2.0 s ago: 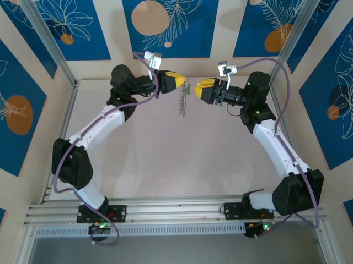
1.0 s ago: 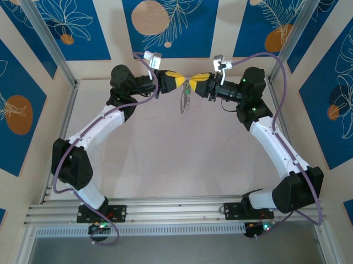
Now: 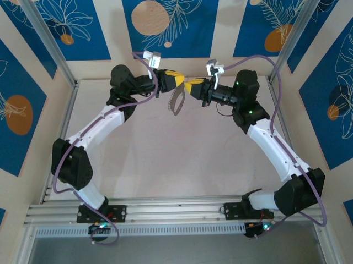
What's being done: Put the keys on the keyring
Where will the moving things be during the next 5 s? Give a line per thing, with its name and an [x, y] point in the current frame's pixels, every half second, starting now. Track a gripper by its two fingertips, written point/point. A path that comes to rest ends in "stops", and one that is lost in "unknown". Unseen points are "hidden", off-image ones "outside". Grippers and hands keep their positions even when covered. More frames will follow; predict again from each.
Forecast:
metal plate with keyrings: [177, 99] [191, 98] [191, 98] [191, 98] [192, 98] [193, 99] [195, 100] [195, 102] [189, 104] stops
key with green tag: [184, 87] [190, 89] [190, 89] [190, 89] [191, 89] [192, 89] [194, 89] [193, 93] [191, 95] stops
robot's left gripper: [184, 78]/[184, 78] [186, 79]/[186, 79] [187, 78]/[187, 78] [187, 77]/[187, 77] [189, 78]/[189, 78] [189, 77]/[189, 79] [184, 76]/[185, 81] [185, 78]/[185, 85] [189, 82]/[188, 88] [191, 86]/[191, 90] [192, 88]/[192, 88]
robot's right gripper: [185, 85]/[185, 84] [194, 88]/[198, 82] [199, 78]/[202, 73] [194, 79]/[196, 75] [192, 79]/[192, 77] [192, 78]/[192, 78] [198, 77]/[199, 76] [195, 86]/[196, 86] [193, 88]/[193, 88] stops

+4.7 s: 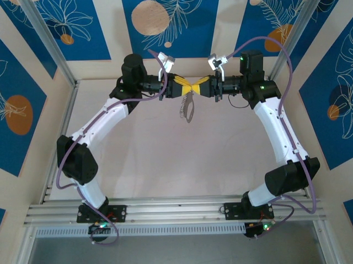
key with green tag: [190, 97] [191, 97] [193, 95] [194, 96] [195, 97] [195, 96] [196, 97] [196, 97] [197, 97] [199, 94] [201, 92]
robot's right gripper: [192, 87]/[192, 87] [193, 88]/[193, 86] [208, 94]/[212, 89] [196, 107]/[202, 103] [192, 105]/[198, 99] [191, 101]/[198, 96] [194, 99]/[198, 96] [196, 100]/[203, 95] [193, 101]/[200, 96] [195, 99]/[196, 98] [198, 100]/[198, 99]

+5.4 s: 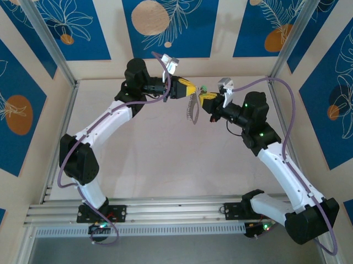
metal plate with keyrings: [193, 107] [194, 107] [196, 107] [195, 107] [195, 107] [200, 103] [201, 97] [200, 100] [194, 106] [193, 98] [196, 109]
key with green tag: [203, 91] [204, 90] [204, 89] [202, 89] [202, 89] [207, 85] [208, 83] [205, 88] [200, 94] [197, 89] [200, 107]
robot's left gripper: [196, 89]/[196, 89] [196, 90]/[196, 90] [197, 89]/[197, 89] [197, 89]/[197, 89] [197, 89]/[197, 89] [198, 89]/[198, 89] [197, 89]/[196, 94] [175, 88]/[179, 93] [168, 94]/[172, 98] stops
robot's right gripper: [201, 96]/[201, 96] [197, 95]/[197, 94] [203, 93]/[203, 93] [200, 95]/[200, 95] [198, 95]/[199, 95] [205, 93]/[205, 93] [206, 89]/[206, 89] [204, 94]/[204, 93] [199, 99]/[199, 99] [196, 93]/[196, 93] [200, 113]/[200, 113]

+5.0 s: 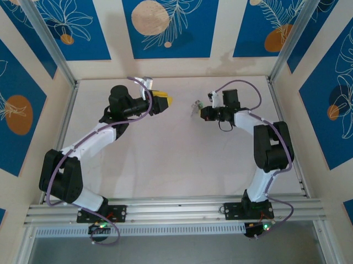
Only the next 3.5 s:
metal plate with keyrings: [196, 109] [197, 114] [197, 121] stops
key with green tag: [200, 107] [205, 122] [203, 137] [198, 142] stops
robot's left gripper: [167, 95]/[171, 98] [167, 95]/[171, 98] [167, 95]/[171, 99] [164, 98]/[171, 103] [130, 97]/[149, 102] [101, 119]/[122, 121] [108, 128]/[127, 130] [107, 123]/[126, 125]
robot's right gripper: [199, 113]/[200, 113] [204, 127]/[205, 127] [201, 139]/[202, 139] [202, 127]/[216, 130] [227, 105]/[245, 110] [232, 114]/[251, 118] [228, 123]/[246, 124] [222, 123]/[239, 123]

